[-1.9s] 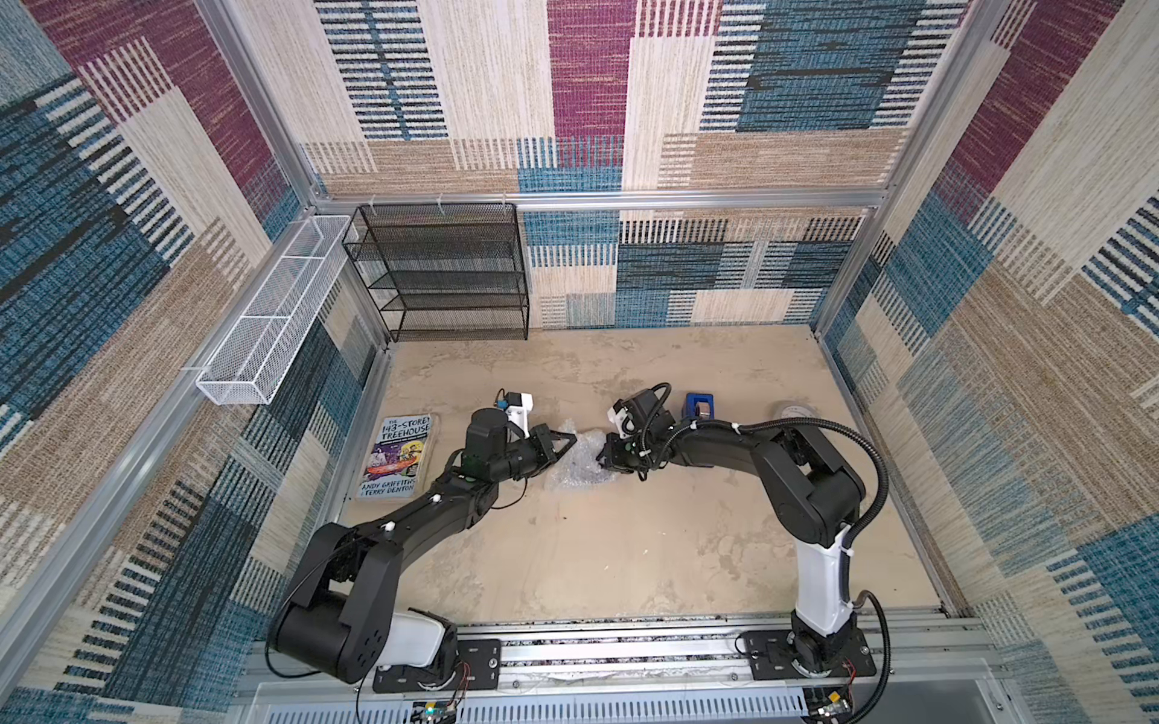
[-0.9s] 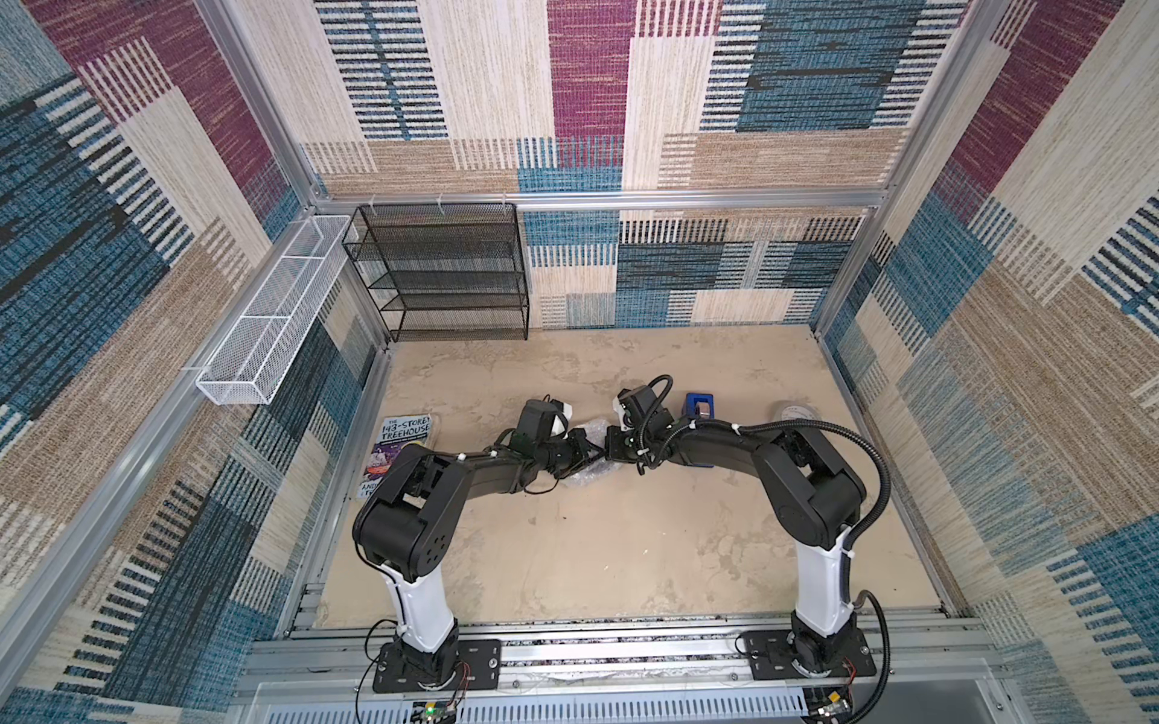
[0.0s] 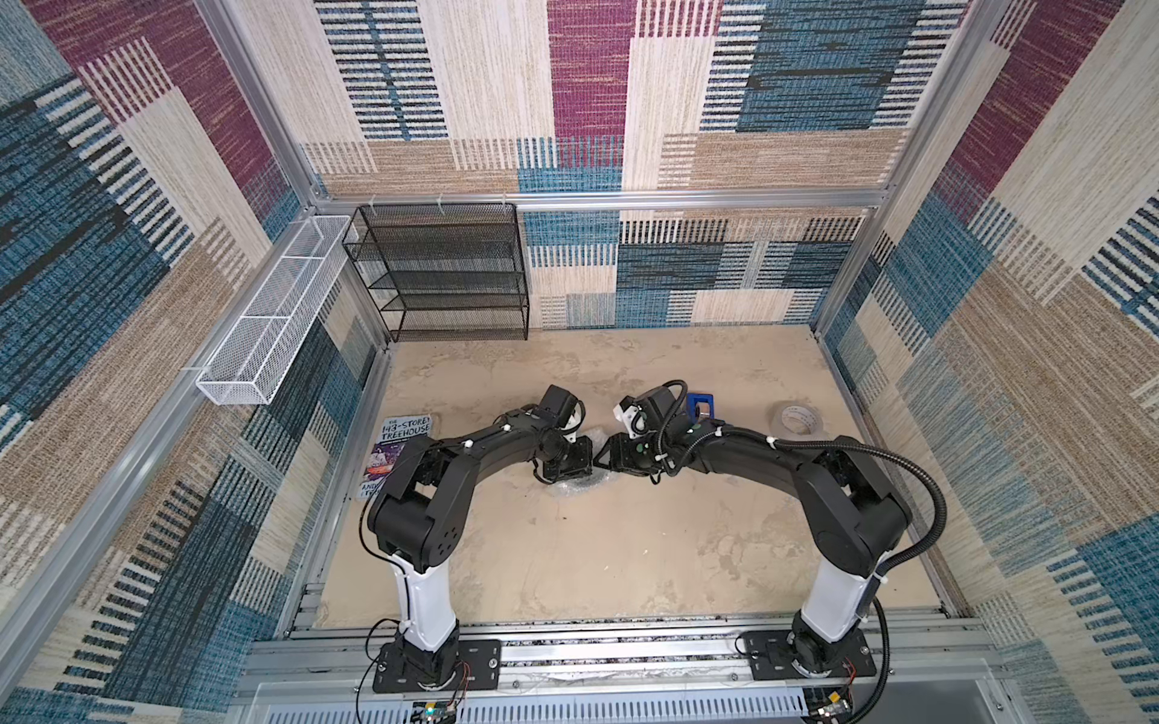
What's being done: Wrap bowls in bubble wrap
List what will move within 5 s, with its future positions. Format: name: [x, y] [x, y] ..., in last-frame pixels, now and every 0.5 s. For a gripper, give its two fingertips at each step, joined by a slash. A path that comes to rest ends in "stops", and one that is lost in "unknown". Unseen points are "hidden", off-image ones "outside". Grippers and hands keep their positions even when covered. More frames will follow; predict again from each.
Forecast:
robot's left gripper: [590, 473]/[591, 473] [591, 472]/[592, 472] [593, 472]/[594, 472] [595, 475]/[596, 475] [595, 477]/[596, 477] [592, 469]/[595, 469] [565, 456]/[594, 453] [530, 491]/[558, 474] [558, 477]/[582, 459] [571, 476]/[584, 466] [568, 472]/[573, 468]

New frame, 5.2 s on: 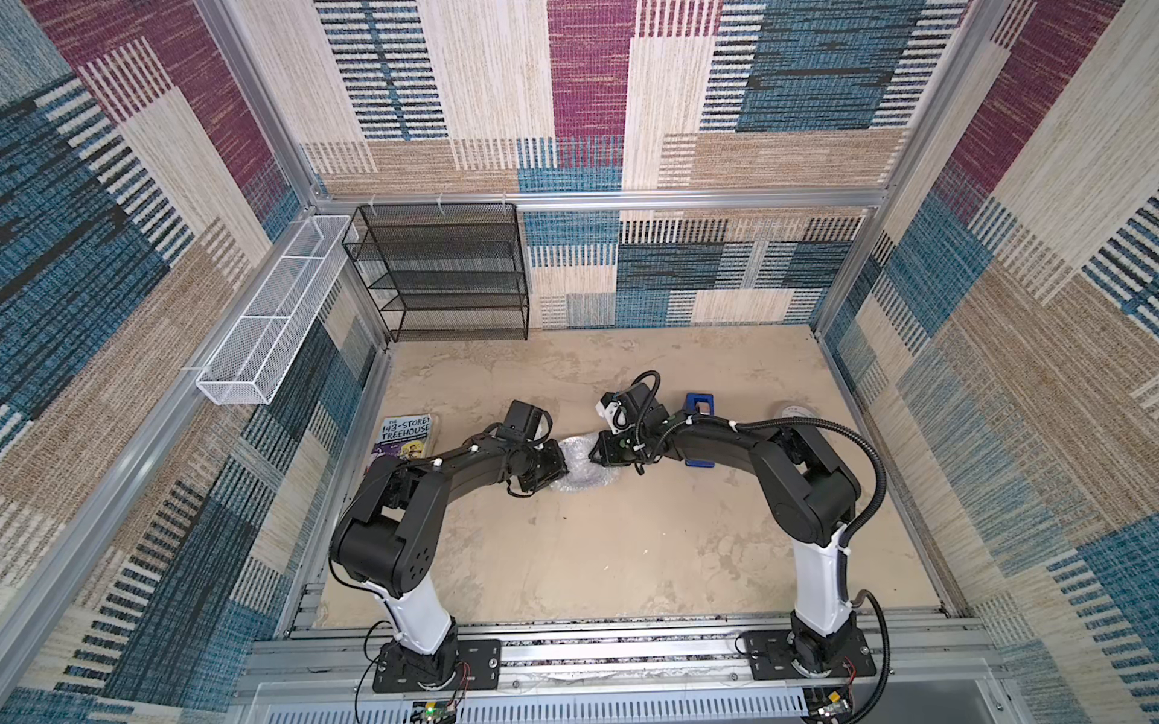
robot's right gripper: [589, 458]/[593, 458] [587, 455]/[604, 455] [606, 436]/[624, 438] [699, 427]/[714, 434] [721, 406]/[732, 411] [714, 427]/[722, 431] [710, 432]/[716, 435] [701, 430]/[707, 433] stops

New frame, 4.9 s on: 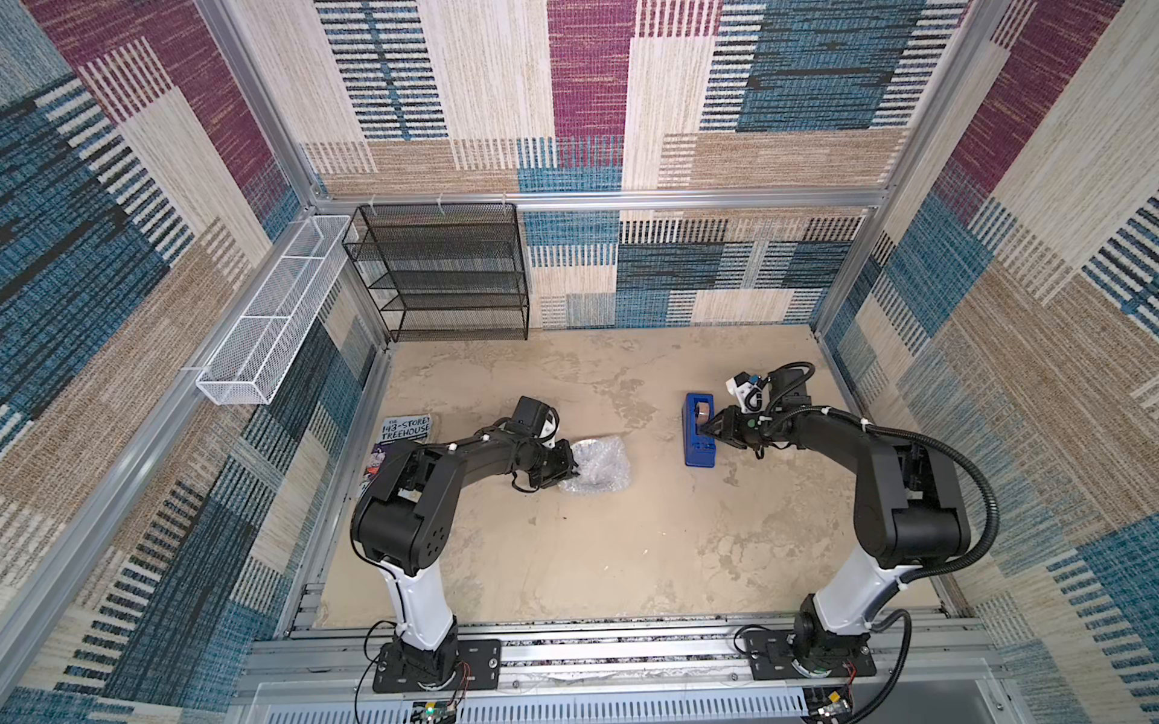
robot's right gripper: [702, 429]/[708, 432] [698, 430]/[705, 433] [699, 436]/[705, 439] [696, 434]/[703, 437] [699, 435]/[704, 438] [698, 434]/[701, 436] [699, 436]/[700, 437] [704, 437]/[704, 437] [706, 429]/[706, 429] [706, 448]/[706, 448] [704, 463]/[704, 463]

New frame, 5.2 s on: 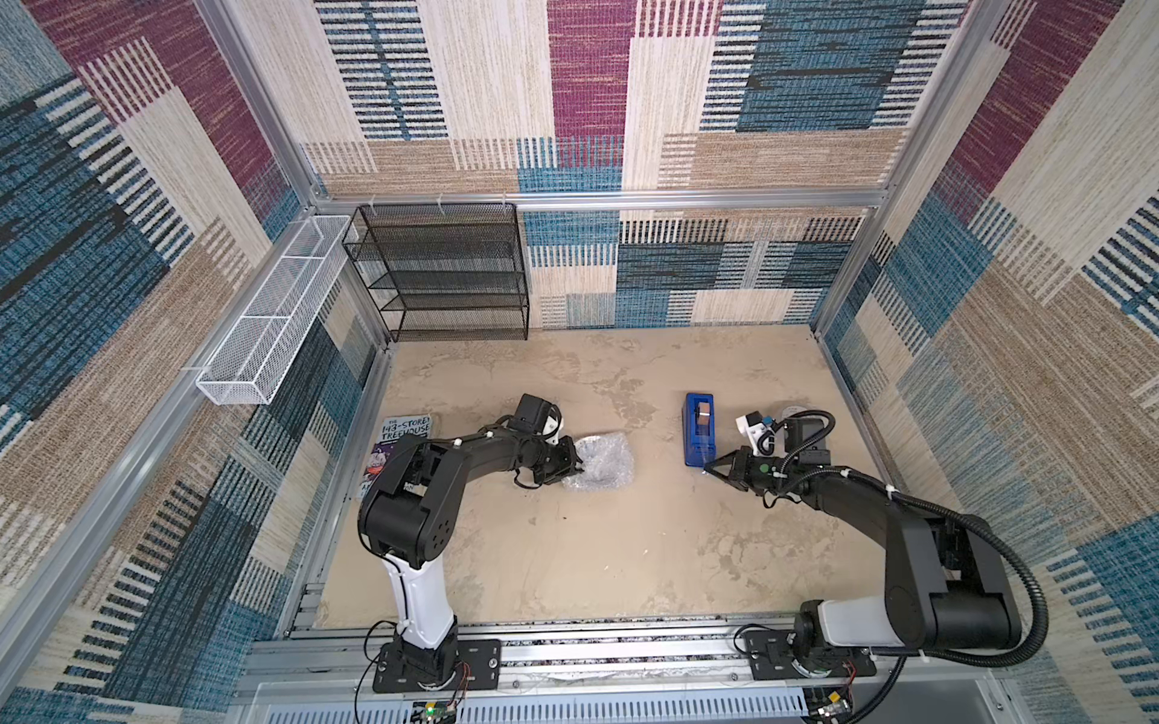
robot's right gripper: [704, 468]/[704, 468] [702, 474]/[702, 475] [686, 491]/[686, 491] [684, 468]/[695, 473] [705, 454]/[718, 460] [701, 458]/[713, 462] [698, 459]/[711, 463] [694, 459]/[704, 462] [694, 459]/[699, 461] stops

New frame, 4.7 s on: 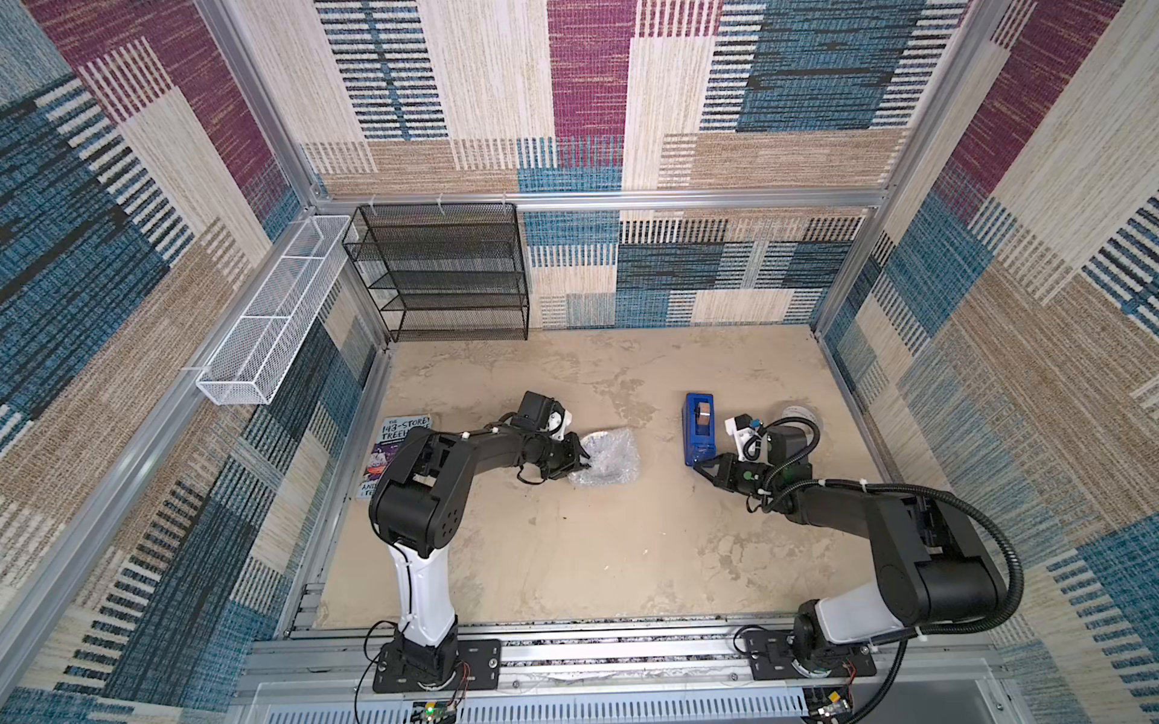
robot's right gripper: [694, 466]/[695, 466] [697, 461]/[697, 461] [699, 478]/[699, 478] [695, 479]/[695, 479] [680, 492]/[681, 492] [684, 482]/[702, 490] [697, 495]/[716, 505] [696, 458]/[712, 465] [693, 464]/[710, 468] [688, 470]/[705, 474] [689, 469]/[700, 471]

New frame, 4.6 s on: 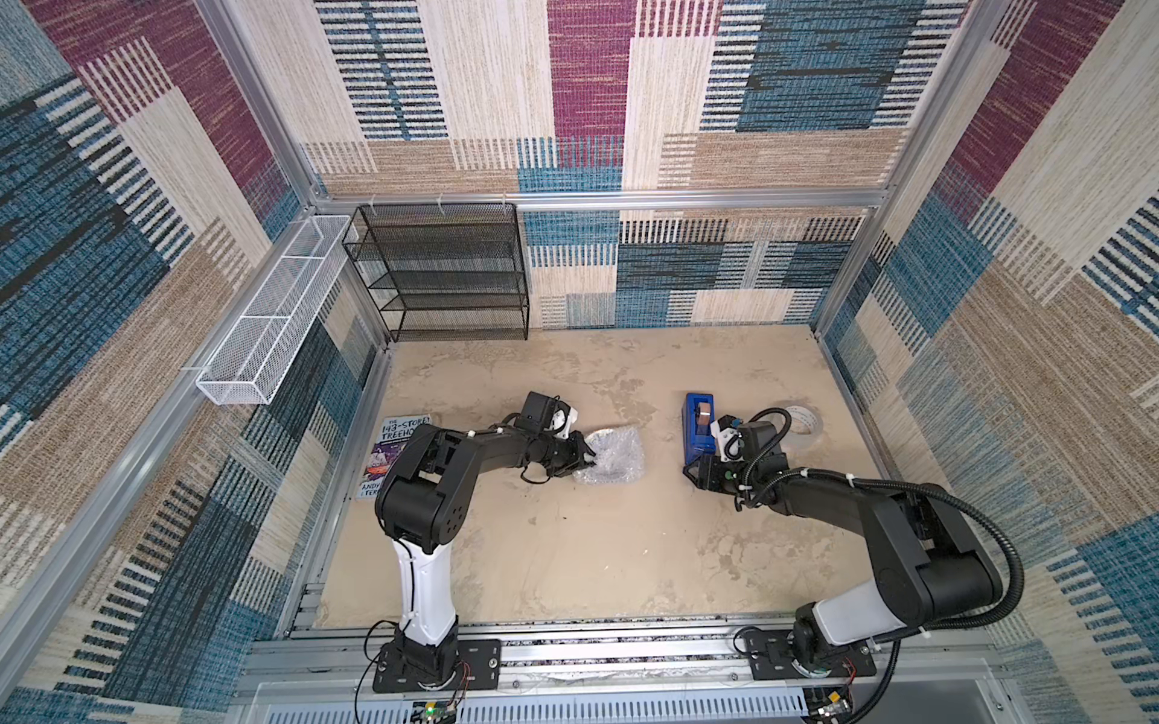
robot's right gripper: [684, 471]/[701, 474] [692, 470]/[702, 472] [707, 486]/[707, 486] [706, 487]/[706, 487] [711, 480]/[711, 480] [712, 467]/[712, 467] [713, 467]/[713, 467] [717, 466]/[717, 466] [690, 497]/[712, 498] [700, 457]/[723, 461] [706, 469]/[724, 474]

